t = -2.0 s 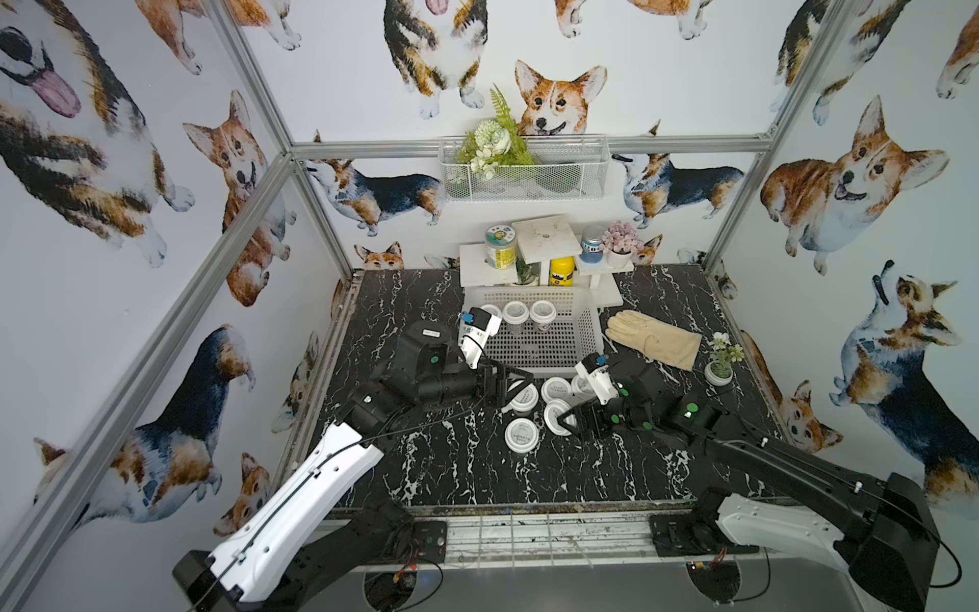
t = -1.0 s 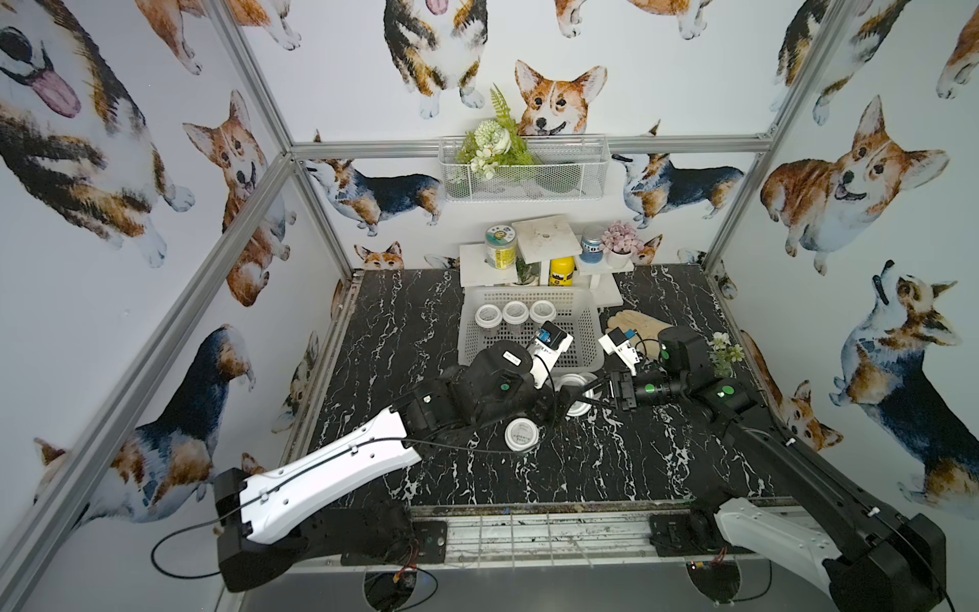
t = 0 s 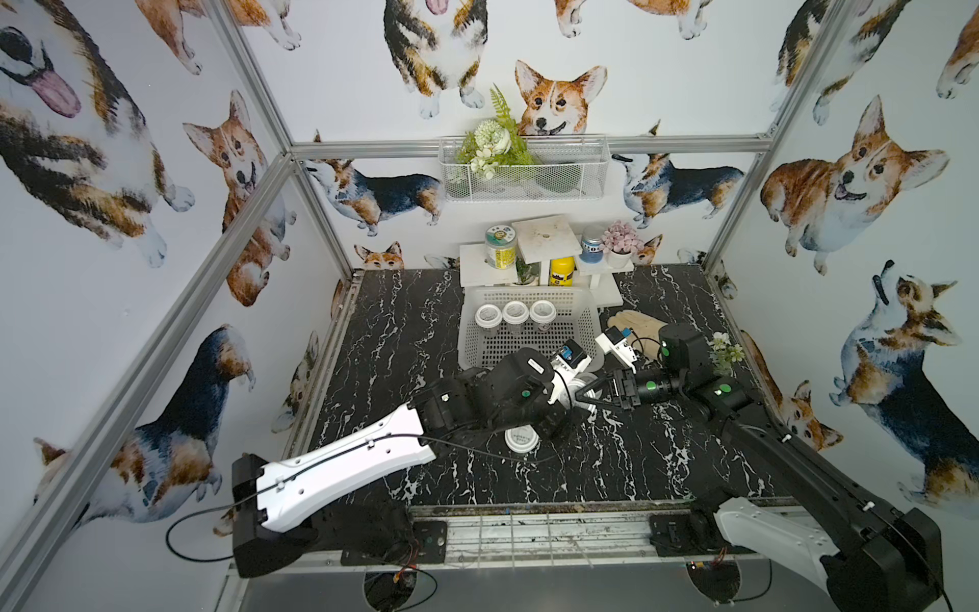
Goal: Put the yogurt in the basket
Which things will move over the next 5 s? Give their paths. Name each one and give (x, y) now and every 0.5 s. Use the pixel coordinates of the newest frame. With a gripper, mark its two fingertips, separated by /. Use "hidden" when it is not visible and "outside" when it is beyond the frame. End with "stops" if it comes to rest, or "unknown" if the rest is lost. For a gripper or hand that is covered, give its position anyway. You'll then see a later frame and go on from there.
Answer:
white-lidded yogurt cup: hidden hidden hidden (560, 390) hidden hidden hidden hidden (569, 318) stops
robot's left gripper: (559, 382)/(589, 413) (562, 387)/(586, 412) (556, 377)/(580, 400) (557, 322)/(581, 338) (574, 290)/(595, 301) (571, 306)/(591, 316) (565, 302)/(586, 312) (565, 303)/(585, 312) (563, 303)/(589, 314) (573, 294)/(604, 311) (502, 306)/(535, 312)
robot's right gripper: (578, 396)/(580, 399) (578, 396)/(580, 399) (583, 387)/(586, 390) (601, 356)/(615, 361) (611, 358)/(635, 363) (611, 362)/(635, 367) (608, 363)/(632, 369) (606, 362)/(629, 368) (606, 363)/(629, 368) (607, 357)/(629, 361) (612, 338)/(631, 342)

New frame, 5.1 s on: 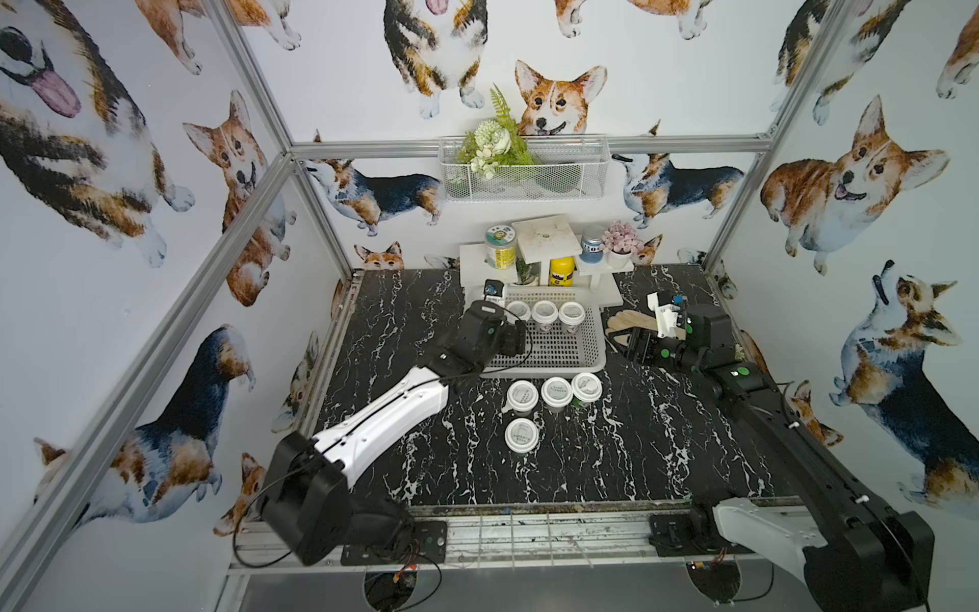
robot's left gripper: (492, 320)/(523, 323) (459, 355)/(488, 352) (449, 357)/(476, 352) (451, 355)/(478, 349) (450, 353)/(477, 348) (450, 350)/(478, 345) (461, 346)/(492, 347) (487, 406)/(522, 417) (496, 416)/(536, 430) (504, 421)/(542, 435) (504, 428)/(538, 441)
robot's right gripper: (609, 335)/(627, 339) (575, 321)/(588, 323) (575, 325)/(587, 327) (567, 325)/(578, 326) (565, 322)/(577, 323) (573, 316)/(591, 317) (607, 316)/(628, 319) (604, 319)/(624, 323) stops

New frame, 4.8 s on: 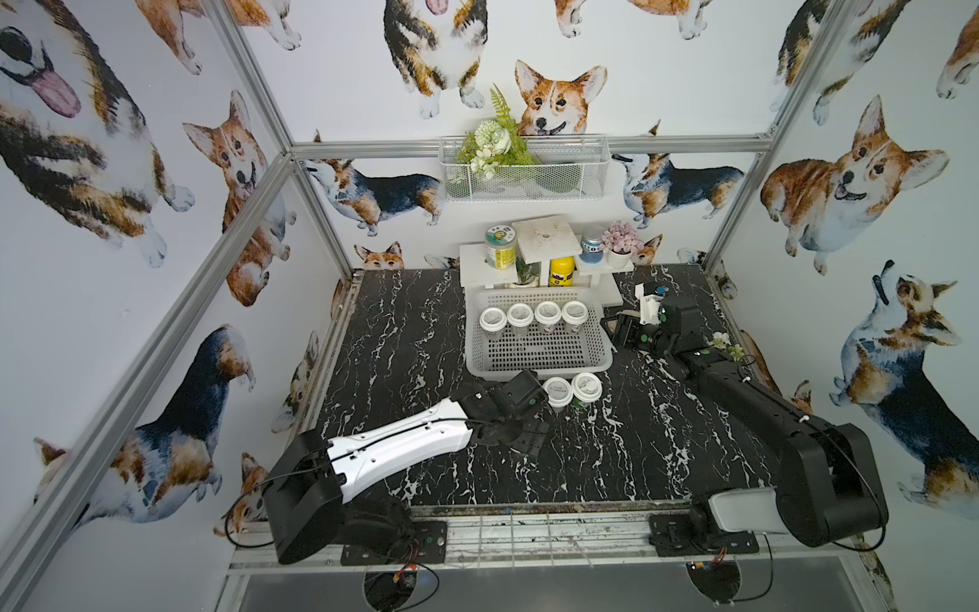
robot's left gripper: (505, 425)/(540, 439) (506, 428)/(540, 441) (508, 425)/(539, 437) (506, 425)/(538, 438) (504, 428)/(535, 441) (507, 428)/(537, 440) (509, 430)/(535, 441) (510, 422)/(535, 432) (509, 385)/(536, 397) (494, 330)/(519, 339) (490, 331)/(512, 340)

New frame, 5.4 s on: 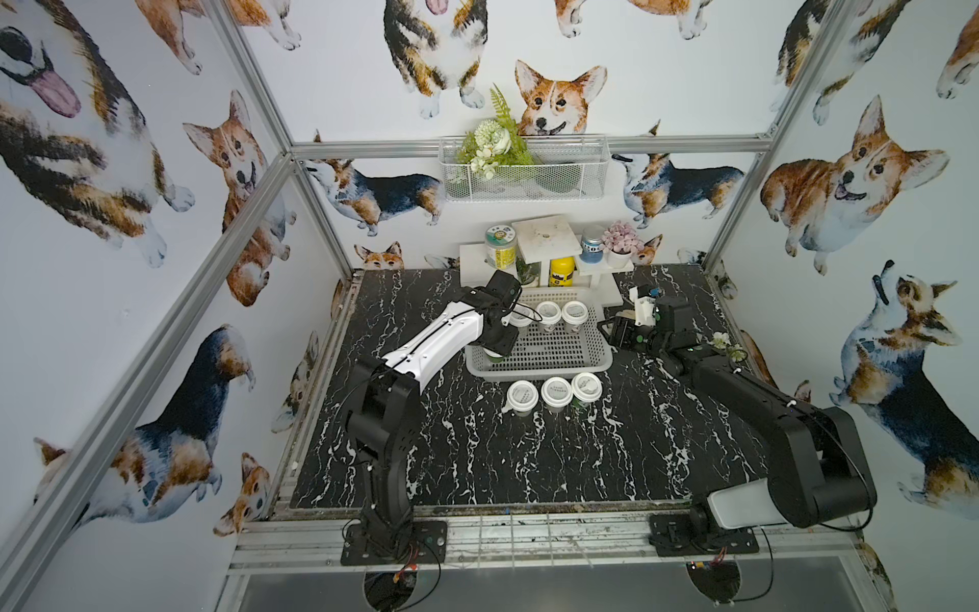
robot's left gripper: (486, 339)/(507, 348) (486, 342)/(506, 349) (485, 339)/(508, 347) (482, 324)/(515, 335) (464, 323)/(502, 326) (439, 342)/(475, 335) (417, 344)/(450, 332) (422, 342)/(455, 331) stops
robot's right gripper: (599, 325)/(615, 328) (598, 324)/(615, 328) (598, 324)/(615, 328) (598, 325)/(614, 328) (578, 318)/(596, 318) (533, 379)/(554, 369) (519, 400)/(547, 388) (515, 404)/(542, 390) (513, 402)/(536, 389) stops

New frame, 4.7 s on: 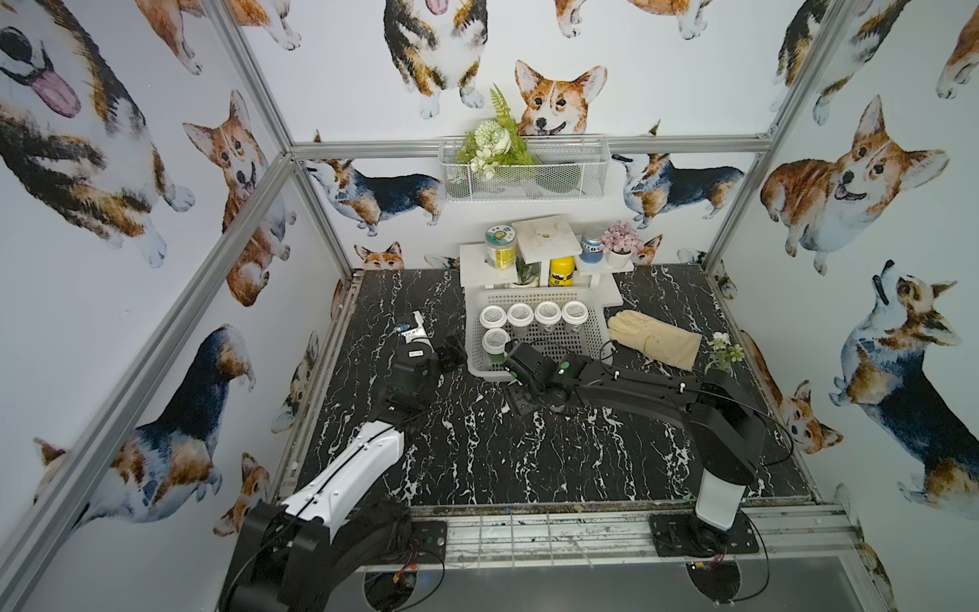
white-lidded yogurt cup: hidden hidden hidden (521, 389) (521, 357) (526, 340) hidden hidden hidden hidden hidden
robot's right gripper: (510, 400)/(534, 387) (510, 398)/(532, 387) (507, 403)/(529, 391) (511, 399)/(533, 386) (516, 356)/(540, 347) (515, 344)/(538, 337) (517, 341)/(539, 334) (521, 342)/(542, 336) (520, 340)/(541, 334) (516, 339)/(537, 334) (509, 341)/(529, 335)

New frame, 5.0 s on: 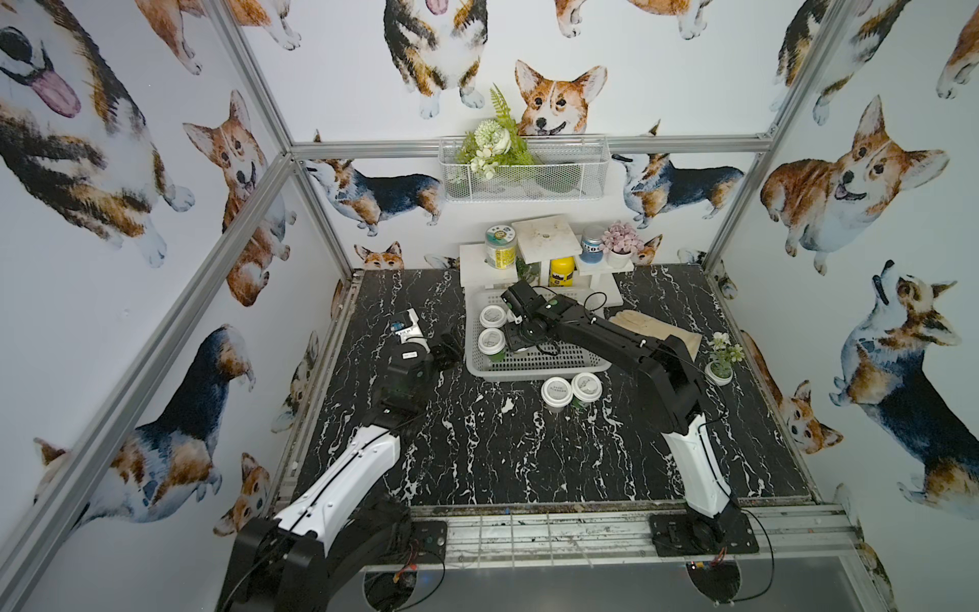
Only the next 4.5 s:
robot's right gripper: (509, 341)/(530, 335) (509, 341)/(529, 335) (507, 341)/(528, 335) (511, 339)/(531, 333) (514, 338)/(535, 332) (513, 341)/(539, 333) (519, 331)/(551, 323) (529, 341)/(559, 335) (525, 343)/(554, 341) (517, 344)/(545, 343)

